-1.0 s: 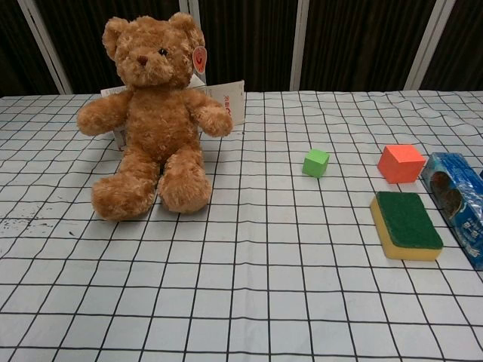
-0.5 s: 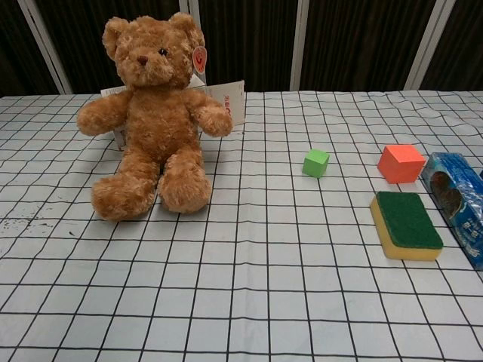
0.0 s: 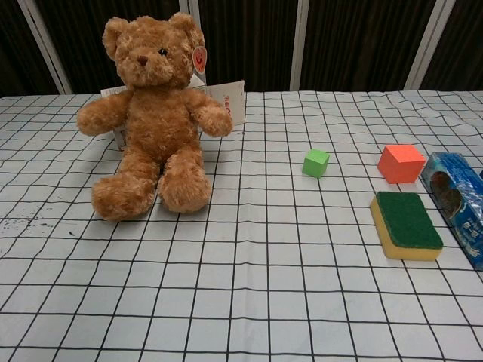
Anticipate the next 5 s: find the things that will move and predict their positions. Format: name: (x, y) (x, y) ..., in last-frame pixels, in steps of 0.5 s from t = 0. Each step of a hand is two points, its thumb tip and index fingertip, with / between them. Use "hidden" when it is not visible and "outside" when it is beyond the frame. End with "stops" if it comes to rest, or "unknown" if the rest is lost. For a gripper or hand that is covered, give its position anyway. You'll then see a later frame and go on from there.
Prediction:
five-fingered robot hand: outside outside (45, 135)/(38, 108) (70, 121)/(60, 102) (90, 125)/(78, 109) (102, 128)/(86, 114) (105, 123)/(90, 111) (103, 121)/(91, 111) (101, 118)/(88, 108) (99, 118)/(86, 107) (104, 116)/(91, 105)

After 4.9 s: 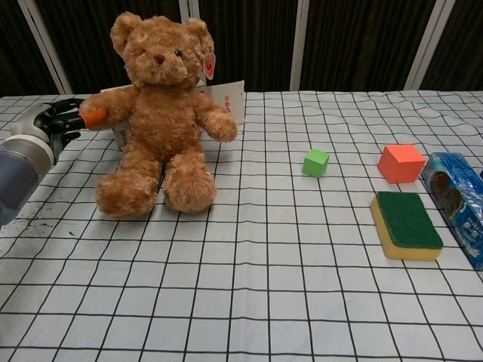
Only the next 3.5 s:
brown teddy bear: (162, 120) (150, 123) (156, 121) (145, 122) stops
five-fingered robot hand: (106, 114)/(93, 103) (98, 127)/(86, 115) (101, 118)/(88, 106) (93, 126)/(82, 114) (91, 122)/(79, 110) (90, 104)/(61, 68) (89, 94)/(51, 43) outside

